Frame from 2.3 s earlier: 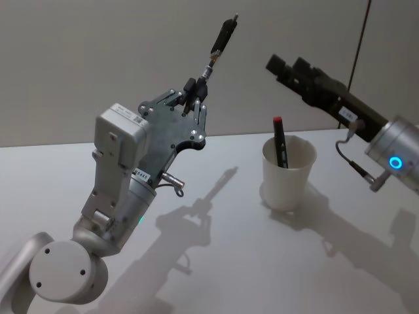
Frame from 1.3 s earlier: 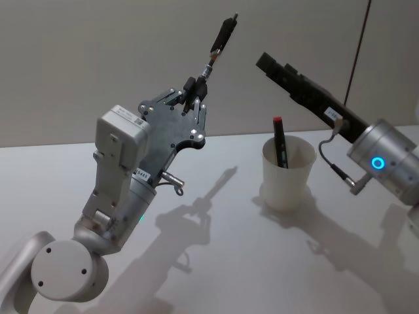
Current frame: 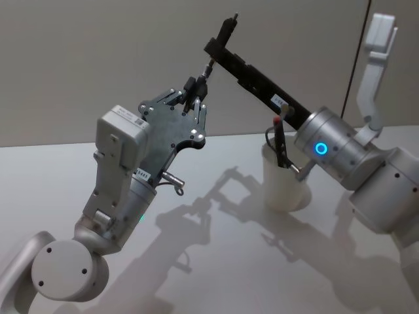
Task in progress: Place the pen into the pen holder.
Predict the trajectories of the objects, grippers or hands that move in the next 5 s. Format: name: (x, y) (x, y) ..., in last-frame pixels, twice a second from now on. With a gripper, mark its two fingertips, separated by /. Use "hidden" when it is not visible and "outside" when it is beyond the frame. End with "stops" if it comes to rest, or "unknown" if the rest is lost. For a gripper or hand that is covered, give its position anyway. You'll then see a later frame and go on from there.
black retractable pen: (211, 63) (211, 63) (211, 63) (211, 63) (211, 63) (211, 63) (212, 63) (213, 63) (227, 55) (244, 44) (285, 29)
robot's left gripper: (194, 84)/(201, 88) (194, 84)/(201, 88) (194, 84)/(201, 88) (194, 84)/(201, 88) (194, 84)/(201, 88) (194, 84)/(202, 88) (194, 84)/(202, 88) (192, 81)/(205, 88) (181, 73)/(218, 93) (174, 71)/(224, 97) (174, 71)/(224, 98)
robot's right gripper: (210, 43)/(233, 56) (196, 41)/(220, 54) (192, 40)/(215, 55) (192, 40)/(211, 52) (198, 43)/(206, 49) (201, 46)/(205, 48) (201, 46)/(205, 48) (202, 46)/(206, 49) (202, 46)/(206, 48) (222, 29)/(226, 32) outside/(289, 1)

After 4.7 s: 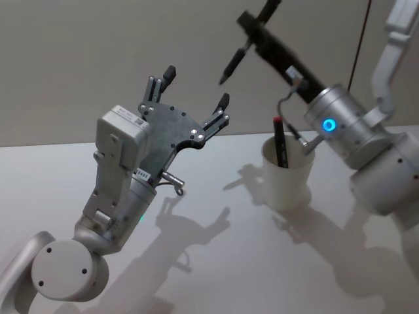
black retractable pen: (251, 39) (308, 24) (334, 30) (326, 59) (312, 92) (298, 113) (285, 148) (279, 170) stops
robot's right gripper: (244, 16)/(248, 19) outside (329, 7)/(336, 6) (319, 37)/(326, 33) (297, 77)/(305, 71) (285, 96)/(292, 91) (275, 104)/(281, 99) (261, 112)/(285, 94) (262, 113)/(303, 83) (332, 86)/(383, 59) (369, 72)/outside

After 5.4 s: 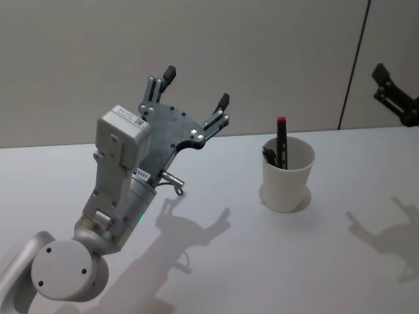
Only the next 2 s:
robot's left gripper: (174, 71)/(224, 97) (175, 73)/(224, 99) (175, 98)/(220, 120) (174, 110)/(216, 132) (174, 110)/(216, 132)
robot's right gripper: (378, 68)/outside (378, 71)/outside (344, 116)/(393, 99) (323, 145)/(367, 131) (322, 145)/(367, 131)

